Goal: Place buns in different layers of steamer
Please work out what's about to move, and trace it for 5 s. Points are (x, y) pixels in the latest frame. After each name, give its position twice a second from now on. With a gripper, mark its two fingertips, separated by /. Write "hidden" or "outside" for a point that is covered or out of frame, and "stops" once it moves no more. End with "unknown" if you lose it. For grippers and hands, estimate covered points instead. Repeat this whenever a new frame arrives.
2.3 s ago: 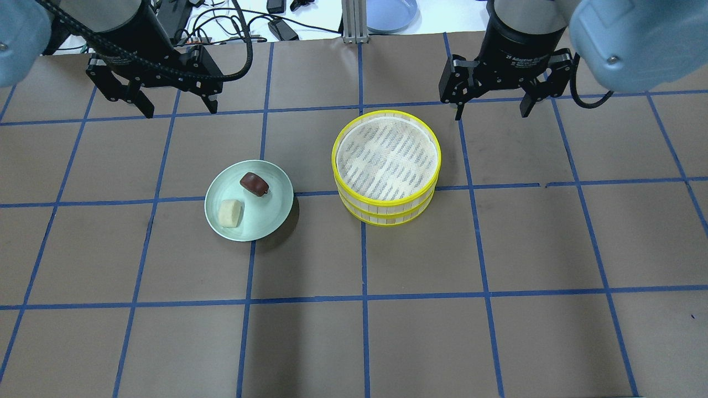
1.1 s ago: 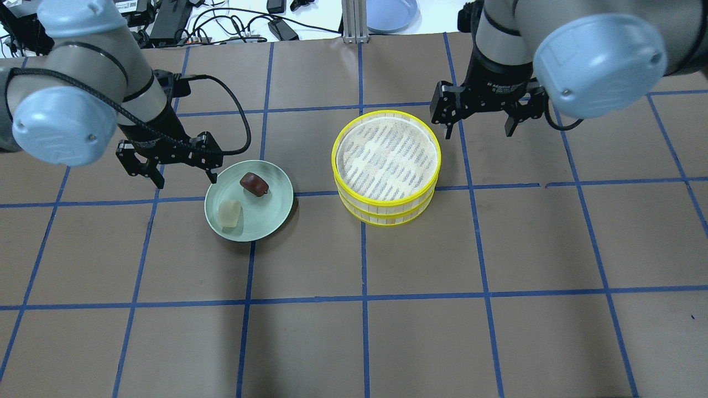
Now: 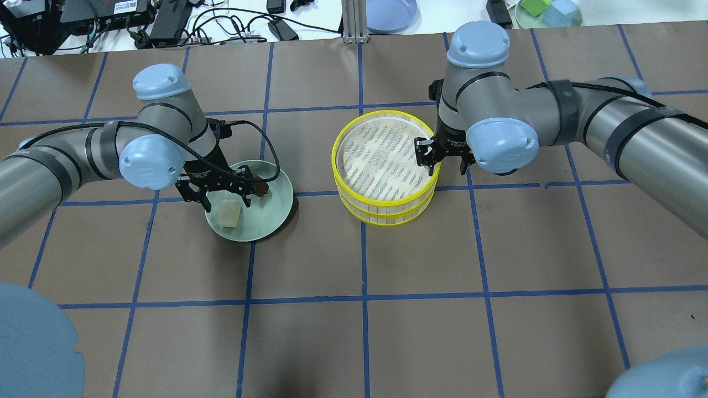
white bun: (230, 213) (230, 213) (232, 213) (266, 200) (311, 183) (347, 169) hidden hidden (396, 197) hidden hidden
yellow-rimmed steamer layer: (386, 163) (393, 164) (415, 148) (457, 141) (506, 139) (544, 137) (544, 139) (540, 139) (523, 137) (481, 141) (416, 151)
yellow-rimmed steamer layer: (386, 178) (393, 189) stops
robot's left gripper: (211, 210)/(248, 204) (217, 214)/(249, 210) (226, 213)/(238, 212) (229, 191)/(232, 191) (286, 164)/(290, 164) (353, 171)/(356, 170) (373, 193)/(381, 191) (358, 189)/(398, 180) (355, 184)/(397, 174) (293, 160)/(334, 155) (232, 166)/(270, 164)
robot's right gripper: (430, 170)/(464, 169) (445, 165)/(450, 164) (463, 146)/(468, 146) (532, 129)/(537, 129) (590, 129)/(594, 128) (596, 130)/(601, 130) (597, 131)/(601, 131) (595, 132)/(599, 132) (581, 131)/(585, 131) (541, 131)/(545, 131) (467, 146)/(472, 147)

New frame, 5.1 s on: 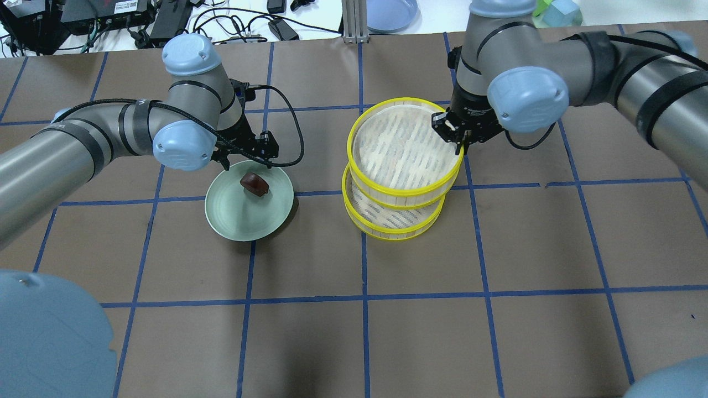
brown bun: (254, 184) (254, 184) (254, 184) (250, 176) (264, 156) (337, 150) (372, 168) (379, 185) (382, 190) stops
yellow-rimmed steamer layer: (405, 153) (401, 164) (397, 175) stops
robot's left gripper: (230, 168)/(269, 166) (234, 185)/(271, 182) (241, 188)/(264, 186) (246, 180)/(252, 179) (263, 155)/(269, 154) (334, 148)/(339, 146) (375, 172)/(382, 169) (373, 185)/(399, 173) (339, 161)/(378, 150) (254, 117)/(299, 113) (179, 87)/(230, 84)
robot's right gripper: (458, 150)/(463, 150) (444, 164)/(449, 163) (450, 171)/(454, 171) (447, 173)/(458, 172) (436, 141)/(477, 138) (457, 91)/(513, 90) (479, 78)/(539, 79) (480, 83)/(541, 83) (480, 84)/(540, 84) (480, 82)/(540, 83) (477, 69)/(536, 70)

